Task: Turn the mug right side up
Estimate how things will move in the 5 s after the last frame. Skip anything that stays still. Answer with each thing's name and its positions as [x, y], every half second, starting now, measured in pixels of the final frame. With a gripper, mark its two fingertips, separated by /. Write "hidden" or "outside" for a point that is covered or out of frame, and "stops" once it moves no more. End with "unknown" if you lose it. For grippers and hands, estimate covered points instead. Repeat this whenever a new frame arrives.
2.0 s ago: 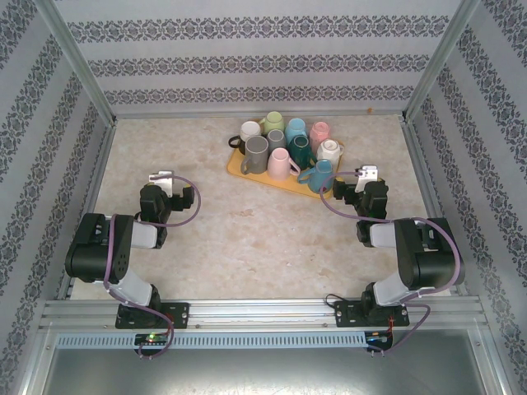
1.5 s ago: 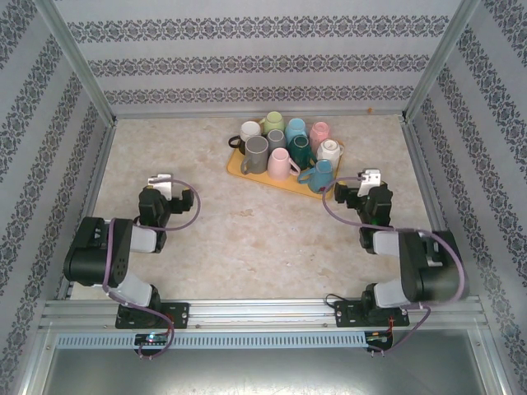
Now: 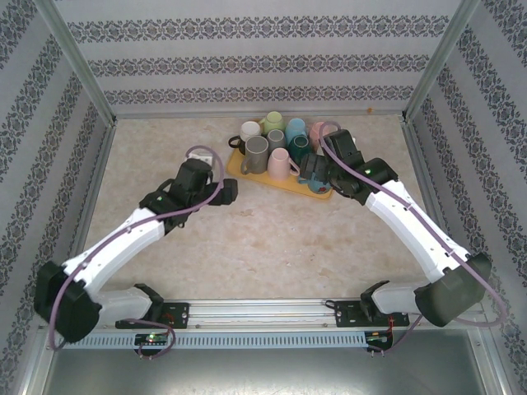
large gray mug: [255, 156] [255, 156] [255, 156] [255, 155] [253, 156] [248, 148] [247, 132] [255, 130] [256, 130] [254, 129] [257, 131]
robot's left gripper: [201, 183]/[232, 185] [230, 161]/[252, 170] [238, 155]/[253, 163] [241, 159]/[250, 164] [246, 162]/[247, 163] [235, 159]/[237, 160] [247, 148]/[248, 148] [254, 146]/[254, 145] [252, 143]/[252, 143] [252, 145]/[252, 144] [252, 149]/[250, 147]
robot's right gripper: [310, 166]/[341, 173] [310, 171]/[340, 172] [320, 181]/[349, 179] [322, 184]/[350, 182] [322, 187]/[347, 184] [309, 190]/[337, 183] [282, 170]/[295, 174] [271, 156]/[278, 163] [265, 148]/[268, 154] [260, 142]/[260, 146] [260, 144]/[260, 145]

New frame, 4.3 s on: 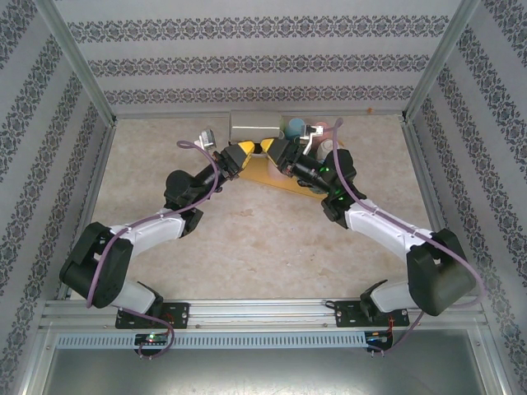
large gray mug: [255, 129] [251, 128] [267, 136] [242, 157] [218, 179] [209, 189] [213, 188] stops
robot's left gripper: [252, 144]/[252, 144] [250, 145]/[250, 145] [247, 162]/[246, 158] [171, 169]/[193, 165] [132, 190]/[160, 186] [130, 190]/[157, 186] [130, 190]/[158, 187] [130, 190]/[158, 187] [130, 189]/[158, 187] [130, 189]/[159, 187] [152, 184]/[179, 185]
robot's right gripper: [262, 143]/[264, 147] [257, 142]/[258, 143] [274, 151]/[275, 152] [257, 176]/[259, 175] [219, 192]/[222, 190] [212, 193]/[214, 192] [219, 194]/[222, 194] [215, 196]/[224, 195] [209, 198]/[221, 197] [205, 199]/[222, 198] [222, 185]/[242, 184]

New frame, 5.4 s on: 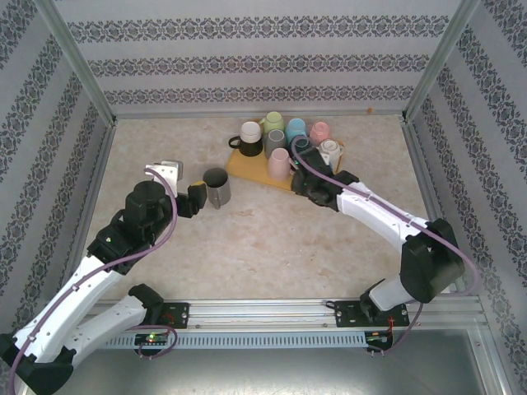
blue flowered mug: hidden [319, 176] [319, 176] [319, 176] [321, 176] [321, 176] [322, 175] [324, 175] [328, 170] [310, 146] [294, 126]
robot's left gripper: [177, 179]/[202, 183] [179, 182]/[204, 187] [177, 182]/[202, 187] [175, 182]/[200, 187] [172, 182]/[197, 187] [172, 182]/[197, 187] [172, 182]/[197, 187] [171, 182]/[196, 187] [182, 182]/[206, 189] [234, 171]/[251, 177] [268, 157]/[275, 158]
robot's right gripper: [297, 181]/[307, 184] [314, 189]/[320, 194] [301, 166]/[310, 180] [298, 162]/[306, 179] [307, 172]/[313, 184] [310, 177]/[313, 182] [312, 179]/[315, 181] [317, 183]/[320, 184] [322, 181]/[325, 182] [306, 148]/[308, 149] [291, 144]/[291, 144]

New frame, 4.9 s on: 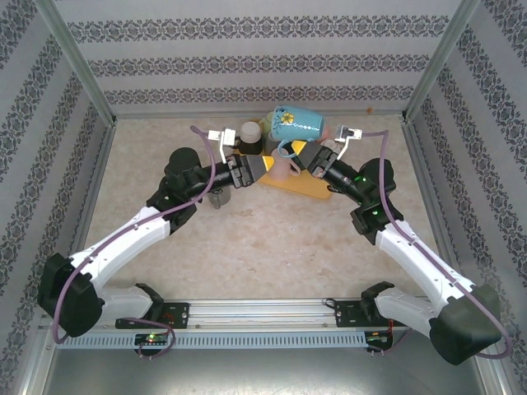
blue flowered mug: [296, 126] [286, 128] [281, 131] [269, 133] [262, 168] [246, 189] [245, 190] [244, 192] stops
robot's left gripper: [265, 159]/[273, 160] [273, 149]/[274, 151] [273, 151]/[273, 151] [262, 157]/[262, 157] [251, 180]/[254, 181] [242, 202]/[245, 203] [244, 203]/[247, 204] [241, 202]/[245, 202] [236, 207]/[239, 207] [233, 206]/[243, 207] [229, 200]/[243, 200]
robot's right gripper: [294, 144]/[294, 144] [280, 150]/[280, 150] [279, 151]/[279, 151] [291, 152]/[295, 152] [319, 166]/[338, 169] [322, 180]/[344, 183] [327, 180]/[351, 182] [329, 180]/[352, 183] [327, 181]/[350, 183] [326, 182]/[349, 184] [321, 186]/[345, 186]

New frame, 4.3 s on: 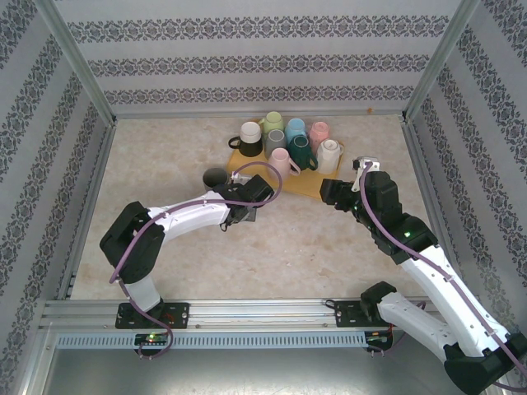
robot's left gripper: [235, 207]/[240, 207] [232, 202]/[245, 203] [227, 192]/[244, 196] [223, 184]/[239, 191] [219, 179]/[236, 187] stops
robot's right gripper: [326, 181]/[349, 184] [326, 184]/[349, 186] [306, 184]/[327, 180] [290, 159]/[305, 154] [283, 155]/[297, 152] [277, 160]/[293, 155] [276, 165]/[292, 159] [277, 172]/[290, 165] [283, 172]/[294, 166] [282, 172]/[294, 165] [282, 171]/[289, 167]

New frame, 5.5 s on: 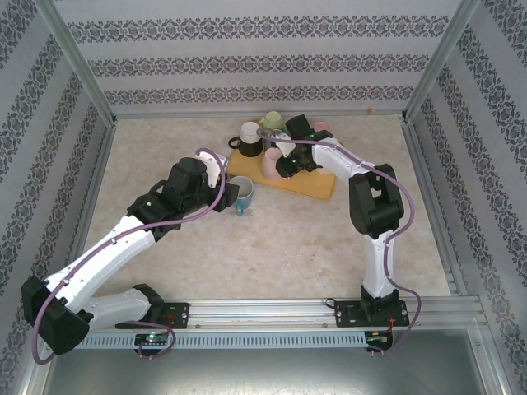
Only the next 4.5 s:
large pale pink mug: [274, 164] [273, 164] [274, 159] [279, 138] [287, 124] [287, 125] [281, 130] [277, 133] [271, 142] [274, 188]
robot's left gripper: [220, 179]/[235, 186] [220, 179]/[236, 186] [220, 179]/[236, 186] [225, 179]/[244, 187] [251, 168]/[262, 174] [268, 156]/[269, 158] [270, 152]/[269, 153] [270, 154]/[269, 154] [261, 162]/[263, 163] [265, 216]/[268, 218]
robot's right gripper: [282, 171]/[287, 168] [282, 171]/[284, 170] [284, 172]/[286, 170] [287, 149]/[289, 149] [287, 142]/[288, 142] [290, 144]/[290, 144] [280, 152]/[281, 152] [276, 155]/[277, 155] [301, 159]/[312, 159] [342, 171]/[360, 173]

